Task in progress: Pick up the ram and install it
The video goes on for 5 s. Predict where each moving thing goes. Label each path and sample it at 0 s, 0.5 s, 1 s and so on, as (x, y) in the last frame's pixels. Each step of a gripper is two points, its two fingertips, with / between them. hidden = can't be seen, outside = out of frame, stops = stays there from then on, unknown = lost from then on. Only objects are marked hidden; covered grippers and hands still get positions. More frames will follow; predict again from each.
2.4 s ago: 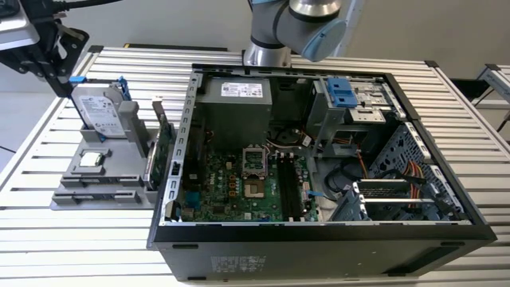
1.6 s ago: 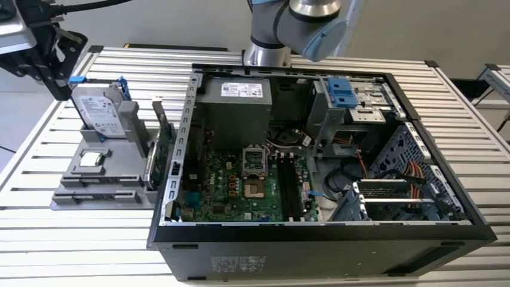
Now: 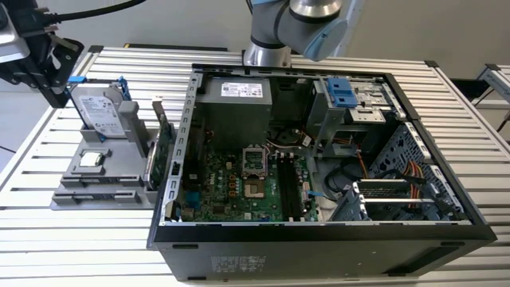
gripper: (62, 104)/(62, 104) (61, 106)/(61, 106) (60, 108)/(60, 108) (58, 110)/(58, 110) (57, 113)/(57, 113) (56, 115)/(56, 115) (55, 117)/(55, 117) stops

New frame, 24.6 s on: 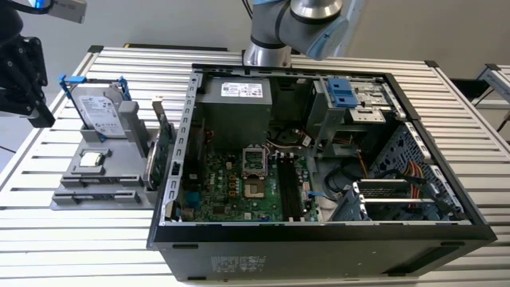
gripper: (46, 124)/(46, 124) (46, 124)/(46, 124) (46, 124)/(46, 124) (46, 124)/(46, 124) (46, 124)/(46, 124) (46, 124)/(46, 124) (50, 96)/(29, 143) stops

